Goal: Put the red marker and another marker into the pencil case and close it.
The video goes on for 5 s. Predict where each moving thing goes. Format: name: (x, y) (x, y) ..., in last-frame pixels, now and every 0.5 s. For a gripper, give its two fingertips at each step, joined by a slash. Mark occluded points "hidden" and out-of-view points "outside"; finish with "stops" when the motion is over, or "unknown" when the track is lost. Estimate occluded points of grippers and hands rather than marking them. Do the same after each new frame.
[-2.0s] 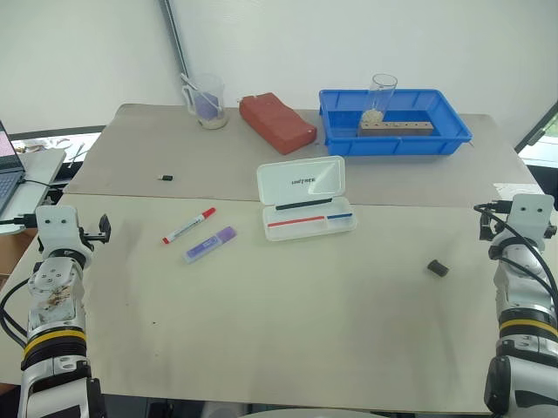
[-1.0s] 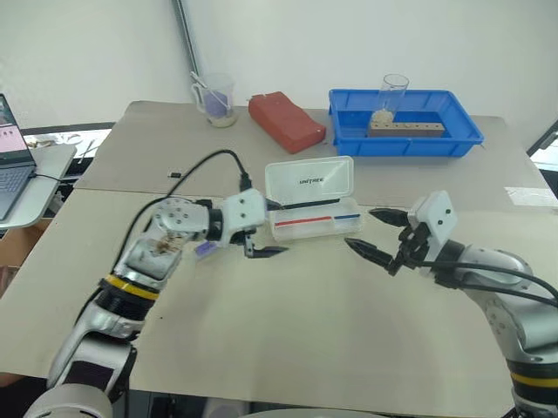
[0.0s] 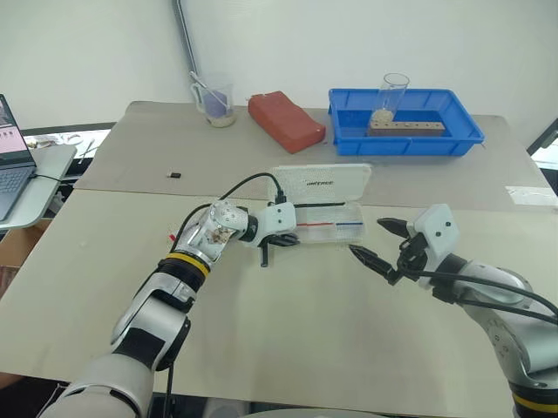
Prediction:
translucent white pencil case: (317, 203) (317, 219) (316, 233) stops
red-capped white marker: (197, 223) (197, 223) (197, 223) hidden (197, 223) (197, 223) (197, 223) (207, 225) (258, 233) (310, 241) (308, 243)
left gripper: (301, 242)/(298, 237) (297, 263)/(296, 254) (294, 285)/(295, 263) (291, 260)/(290, 219) (227, 230)/(207, 201) (220, 229)/(198, 205) (213, 229)/(189, 209) (214, 227)/(198, 216) (261, 236)/(252, 226) (307, 245)/(306, 236) (284, 241)/(280, 212)
right gripper: (349, 246)/(377, 220) (344, 263)/(369, 235) (342, 277)/(364, 246) (341, 262)/(363, 232) (315, 246)/(333, 209) (309, 245)/(327, 207) (303, 244)/(320, 206) (304, 245)/(321, 207) (327, 254)/(347, 219) (350, 262)/(373, 231) (339, 254)/(362, 221)

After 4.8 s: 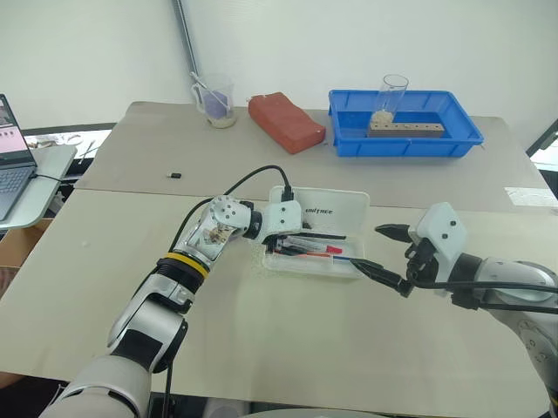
purple highlighter: hidden (208, 246) (220, 241) (256, 246) (292, 252) (299, 254) (298, 257) stops
small black eraser: hidden hidden (448, 275) hidden hidden hidden hidden (442, 271) (440, 267) (405, 261) (356, 259)
left gripper: (308, 253)/(312, 227) (248, 221)/(232, 189) (226, 251)/(213, 234) (257, 255)/(250, 239) (288, 259)/(286, 243) (303, 262)/(305, 236) (317, 264)/(324, 222) (328, 267)/(339, 216) (326, 270)/(336, 219) (313, 278)/(322, 228) (297, 291)/(303, 241)
right gripper: (350, 259)/(374, 229) (323, 246)/(344, 210) (307, 263)/(319, 223) (324, 267)/(341, 231) (342, 271)/(363, 239) (367, 270)/(390, 241) (404, 267)/(429, 243) (431, 269)/(453, 248) (432, 268)/(446, 256) (401, 265)/(407, 257) (354, 264)/(356, 255)

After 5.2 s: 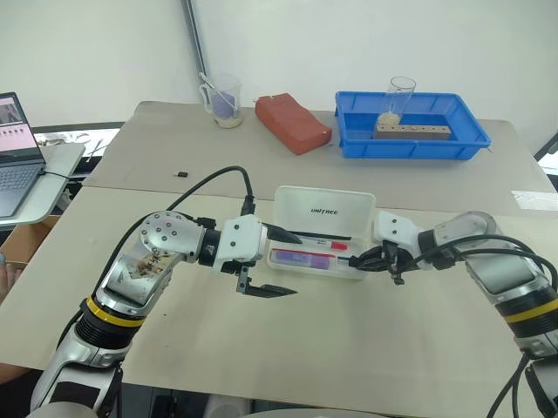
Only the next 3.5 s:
translucent white pencil case: (322, 233) (324, 234) (324, 234) (324, 233) (330, 243) (328, 263) (329, 267) (324, 267)
red-capped white marker: (316, 242) (316, 243) (319, 243) (317, 241) (323, 252) (323, 254) hidden hidden
purple highlighter: (301, 259) (300, 259) (302, 259) (300, 259) (307, 269) (308, 272) hidden hidden
small black eraser: (357, 262) (351, 272) (352, 273) (351, 272) (359, 281) (362, 282) hidden hidden
left gripper: (298, 293)/(303, 243) (295, 287)/(299, 238) (285, 172)/(277, 156) (285, 181)/(282, 176) (288, 195)/(291, 192) (293, 233)/(295, 230) (304, 257)/(305, 254) (255, 230)/(244, 197)
right gripper: (356, 267)/(357, 258) (352, 276)/(355, 250) (339, 237)/(361, 204) (341, 227)/(372, 193) (348, 226)/(380, 194) (353, 240)/(379, 205) (354, 281)/(374, 247) (388, 255)/(416, 230)

